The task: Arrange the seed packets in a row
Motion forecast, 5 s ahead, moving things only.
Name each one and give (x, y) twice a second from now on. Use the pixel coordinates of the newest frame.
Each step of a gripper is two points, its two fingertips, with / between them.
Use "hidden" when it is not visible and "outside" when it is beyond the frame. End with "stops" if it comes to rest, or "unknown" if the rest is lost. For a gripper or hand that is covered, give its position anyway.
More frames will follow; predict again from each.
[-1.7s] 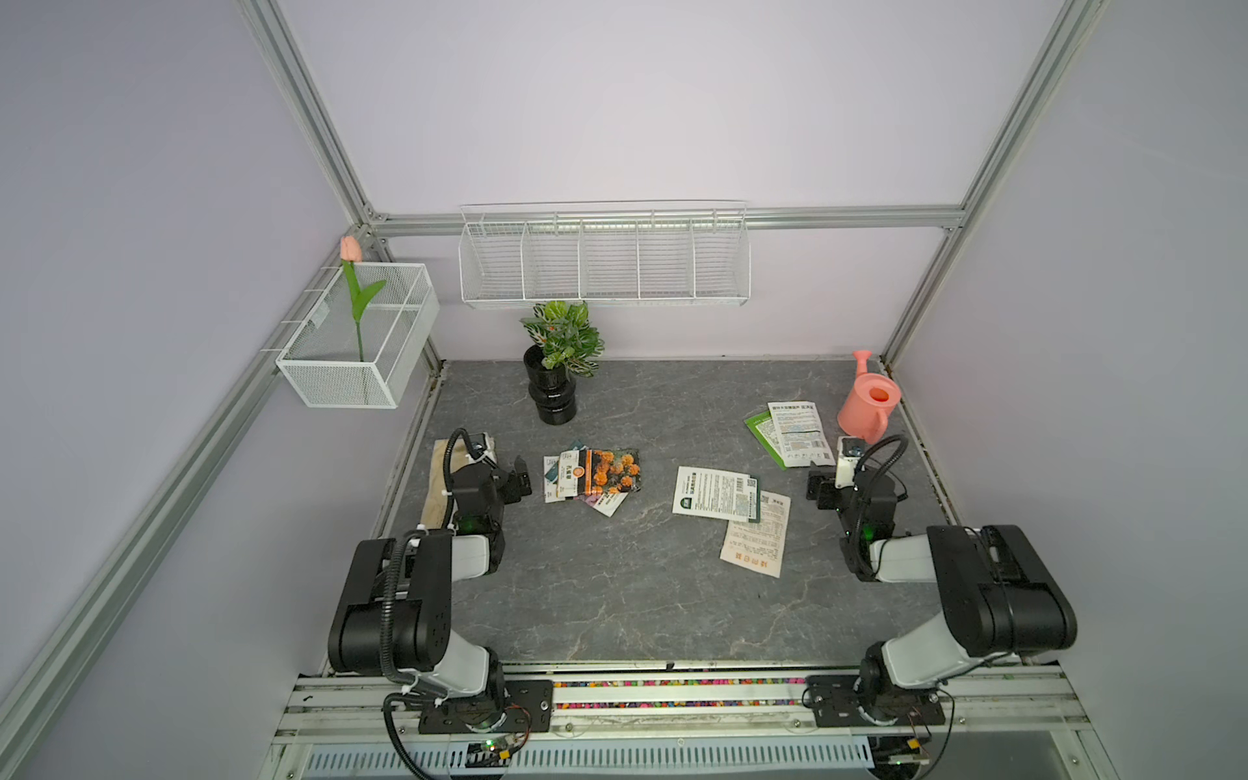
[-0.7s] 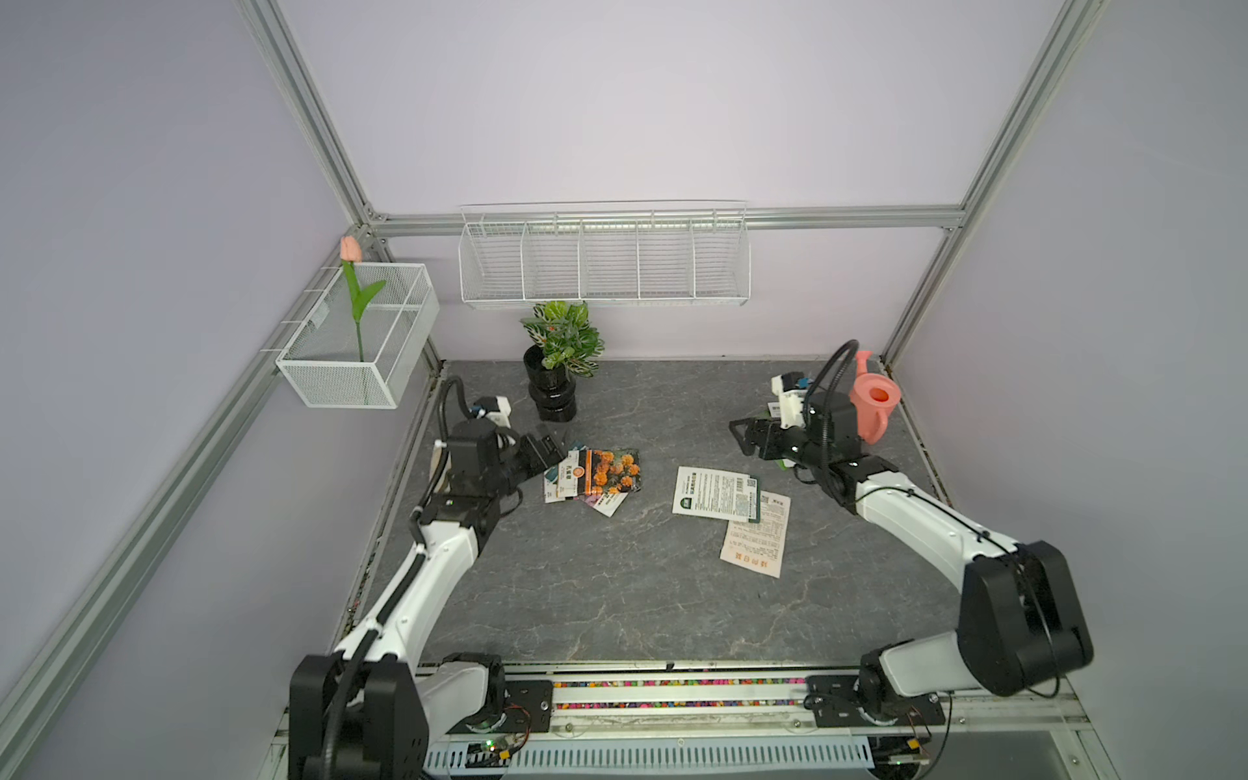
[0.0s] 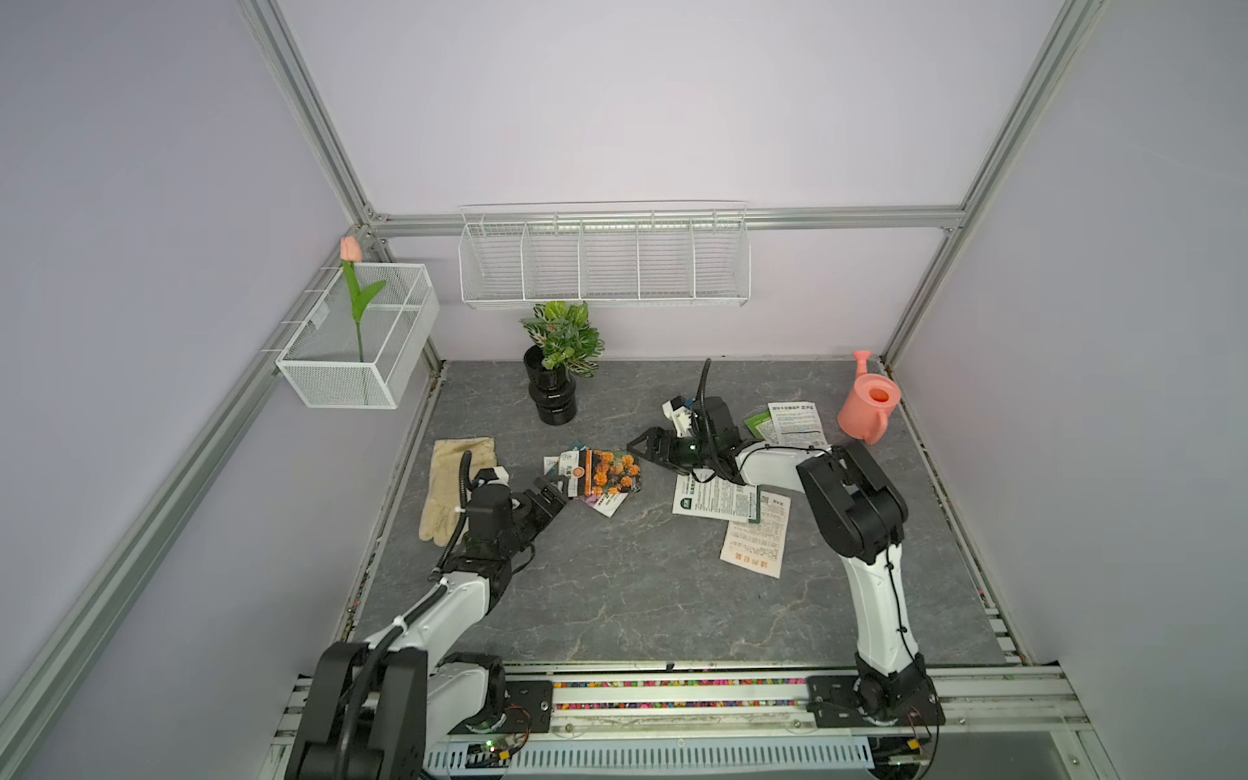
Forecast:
orange marigold seed packet: (601, 472) (607, 462) (626, 444) (670, 424) (689, 437) (665, 474) (653, 516) (660, 521) (638, 519) (616, 520) (599, 526)
purple flower seed packet with teal edge: (597, 482) (606, 477) (621, 468) (644, 462) (655, 462) stops
robot's left gripper: (540, 509)/(565, 478) (559, 489)/(579, 461) (584, 465)/(600, 442) (625, 437)/(646, 418) (624, 439)/(655, 427) (586, 467)/(627, 461) (636, 485)/(661, 491) (663, 491)/(664, 492) (644, 478)/(646, 478) (596, 494)/(598, 493) (580, 507)/(585, 503)
robot's right gripper: (628, 446)/(652, 457) (617, 441)/(638, 452) (635, 453)/(638, 454) (693, 412)/(695, 413) (701, 427)/(703, 427) (686, 473)/(687, 473) (675, 515)/(676, 515) (682, 502)/(683, 502) (690, 484)/(706, 492) (630, 497)/(636, 509) (608, 504)/(608, 505)

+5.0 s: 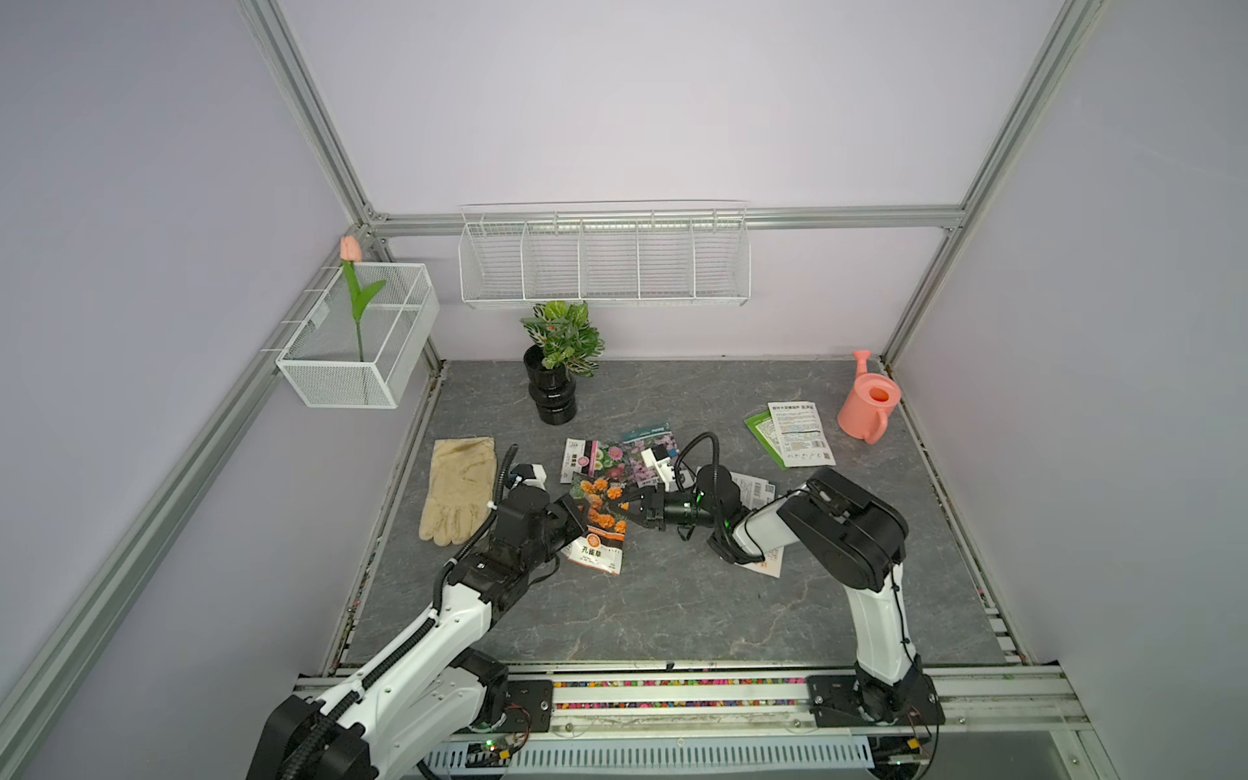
orange marigold seed packet: (601, 525) (557, 549) (527, 565) stops
purple flower seed packet with teal edge: (655, 462) (655, 462) (655, 462) (655, 462) (655, 462) (655, 462) (655, 462) (659, 461) (664, 454) (668, 441) (669, 426)
robot's left gripper: (582, 505)/(586, 502) (508, 519)/(549, 486) (495, 514)/(538, 481) (494, 514)/(538, 481) (494, 513)/(538, 480) (510, 507)/(552, 477) (591, 476)/(625, 454) (623, 457)/(650, 437) (653, 452)/(655, 450) (662, 437)/(663, 435) (655, 427)/(657, 426)
robot's right gripper: (609, 503)/(609, 504) (581, 510)/(581, 510) (543, 540)/(544, 541) (545, 542)/(547, 542) (525, 536)/(543, 541) (570, 516)/(603, 520) (677, 441)/(707, 451) (662, 449)/(692, 458) (662, 447)/(688, 457) (683, 456)/(705, 474) (674, 442)/(684, 459)

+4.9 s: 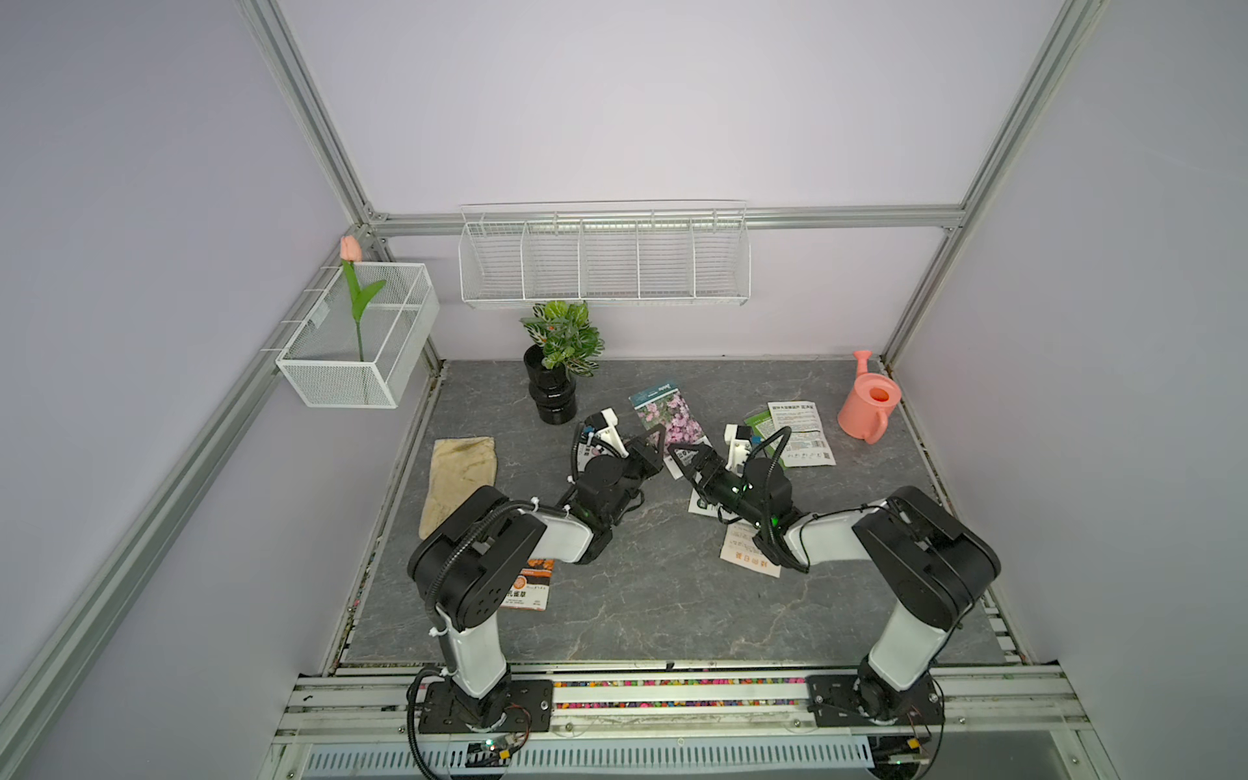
purple flower seed packet with teal edge: (673, 429) (663, 419) (667, 434) (663, 509) (655, 553) (656, 545) (659, 521) (638, 491) (607, 467) stops
robot's left gripper: (661, 429)/(663, 428) (652, 420)/(654, 419) (611, 423)/(646, 409) (578, 442)/(627, 440) (632, 474)/(667, 476) (630, 505)/(663, 509) (651, 504)/(654, 505) (619, 496)/(621, 495) (587, 463)/(590, 462) stops
robot's right gripper: (670, 446)/(683, 465) (668, 436)/(669, 442) (684, 431)/(684, 432) (673, 522)/(674, 522) (680, 568)/(681, 567) (679, 560)/(679, 559) (686, 534)/(685, 528) (676, 496)/(684, 507) (629, 477)/(634, 491) (634, 471)/(639, 483) (615, 457)/(617, 464)

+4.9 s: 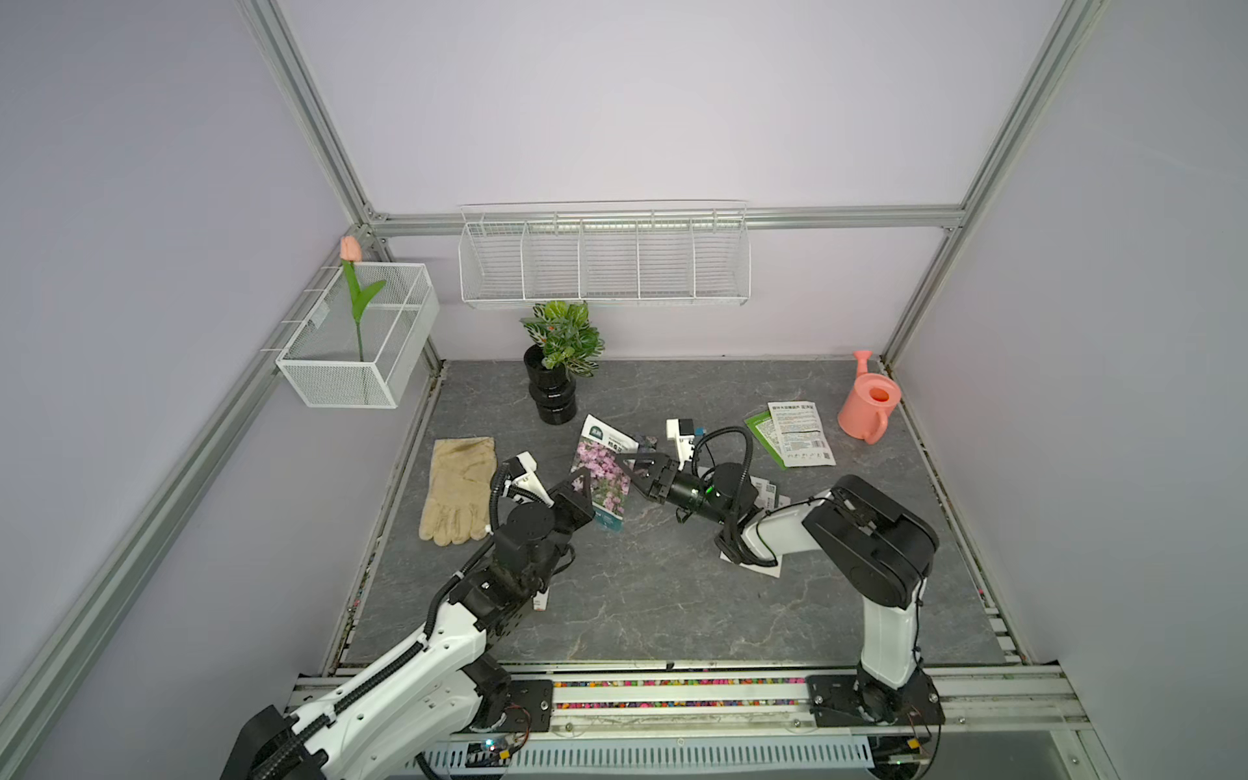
purple flower seed packet with teal edge: (603, 472) (603, 475) (608, 521) (597, 562) (590, 564) (584, 566) stops
robot's left gripper: (583, 472)/(585, 470) (566, 480)/(588, 463) (499, 493)/(541, 459) (504, 496)/(548, 463) (504, 495)/(548, 462) (506, 492)/(549, 460) (507, 492)/(550, 460) (542, 485)/(586, 459) (557, 479)/(592, 454) (568, 453)/(594, 438) (605, 453)/(608, 451)
robot's right gripper: (616, 457)/(619, 465) (615, 463)/(615, 464) (620, 510)/(621, 511) (608, 549)/(610, 550) (598, 552)/(601, 553) (588, 546)/(596, 548) (576, 547)/(607, 553) (637, 480)/(670, 485) (647, 461)/(675, 468) (635, 454)/(660, 463) (636, 448)/(660, 458)

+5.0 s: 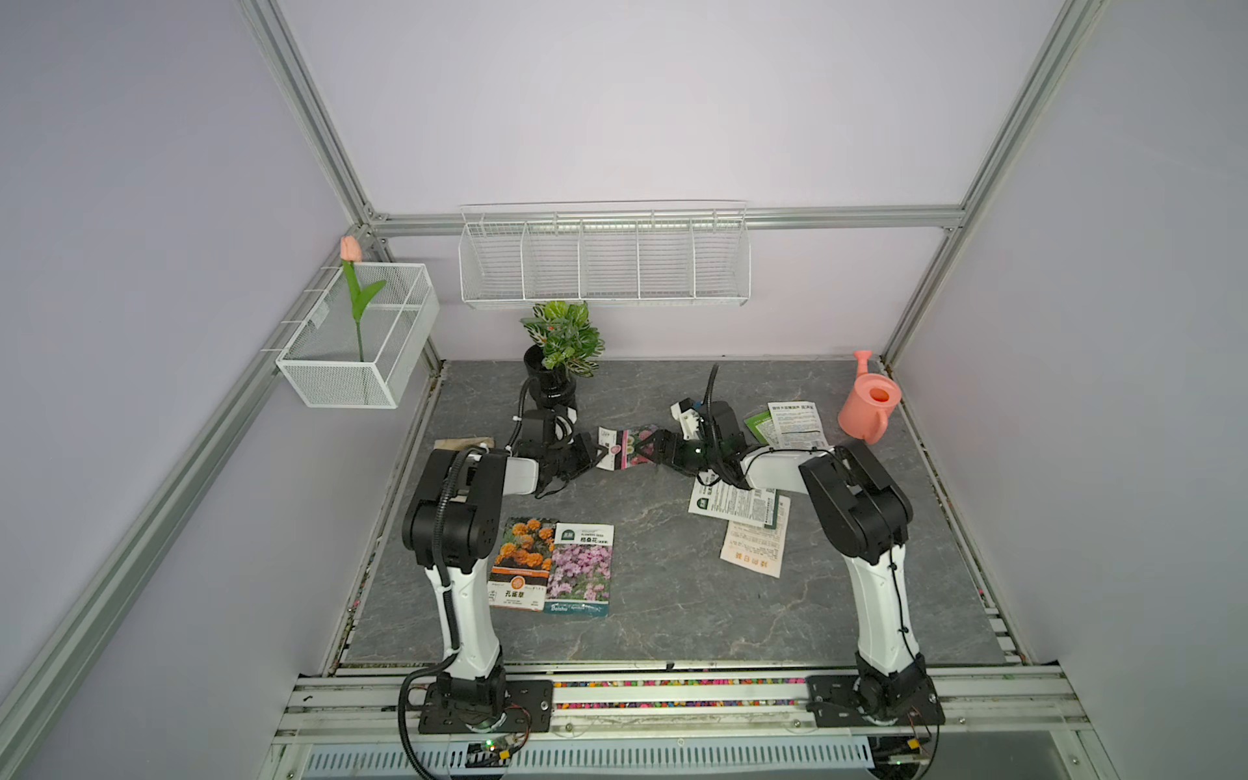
mixed flower seed packet with pink stripe: (632, 448) (665, 445) (653, 429) (653, 417) (643, 425) (652, 544) (645, 578) stops
robot's left gripper: (606, 453)/(608, 451) (637, 442)/(639, 441) (631, 435)/(633, 433) (625, 432)/(627, 431) (581, 447)/(619, 426) (521, 468)/(567, 443) (527, 477)/(573, 453) (529, 477)/(574, 455) (532, 479)/(578, 457) (566, 471)/(611, 456) (668, 487)/(703, 479)
robot's right gripper: (636, 448)/(660, 458) (667, 457)/(691, 473) (671, 446)/(681, 468) (657, 419)/(656, 429) (649, 430)/(649, 431) (664, 549)/(665, 550) (654, 587)/(655, 587) (647, 574)/(652, 575) (644, 562)/(672, 565) (689, 525)/(723, 527) (749, 505)/(782, 521)

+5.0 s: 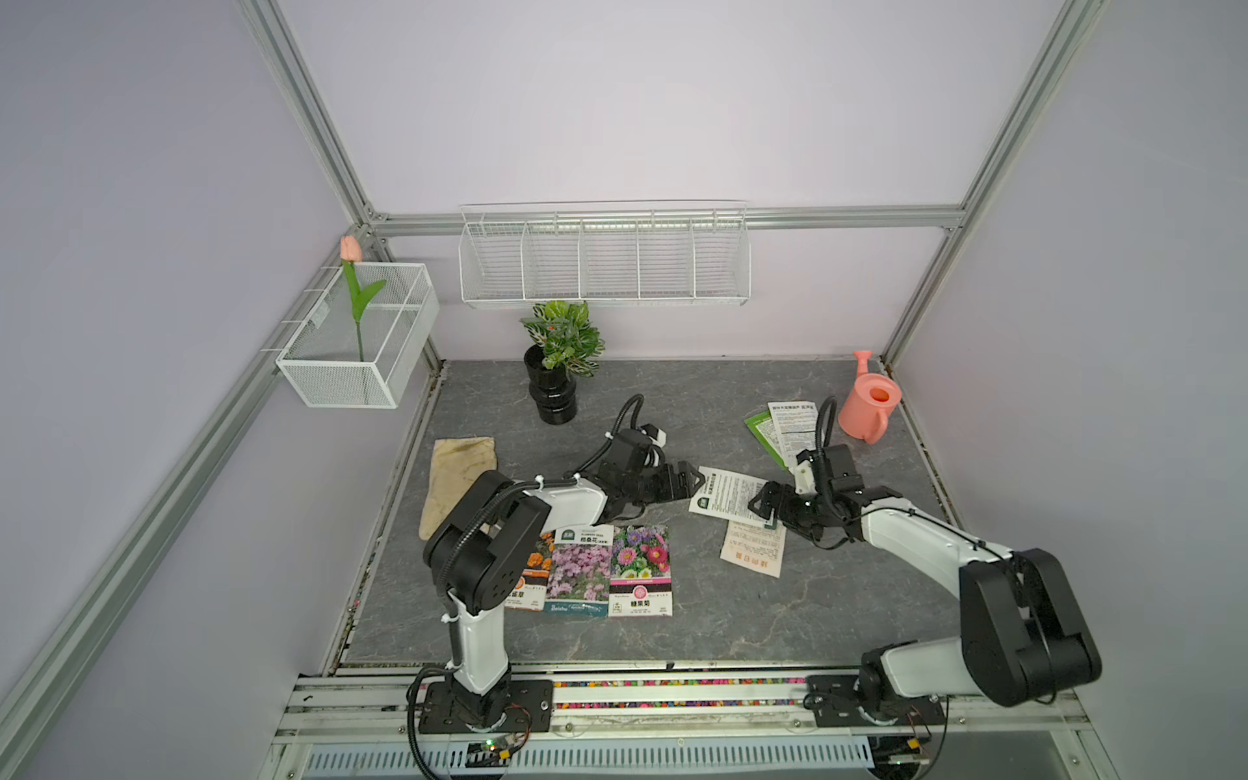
yellow flower seed packet with white and green back: (733, 497) (731, 486) (725, 470) (707, 461) (713, 476) (729, 486) (727, 479) (716, 475) (696, 467) (681, 456) (675, 447)
robot's left gripper: (668, 487)/(703, 480) (700, 490)/(729, 480) (715, 488)/(718, 488) (696, 460)/(698, 461) (711, 487)/(712, 489) (712, 497)/(712, 498) (705, 479)/(706, 480) (688, 463)/(708, 460) (680, 466)/(701, 448) (687, 463)/(694, 458) (660, 445)/(662, 444)
robot's right gripper: (749, 506)/(782, 521) (740, 486)/(769, 505) (750, 478)/(767, 489) (752, 467)/(777, 482) (747, 462)/(764, 465) (745, 476)/(765, 472) (750, 490)/(753, 488) (750, 493)/(752, 492) (706, 482)/(709, 480) (687, 481)/(689, 479) (677, 482)/(720, 455)

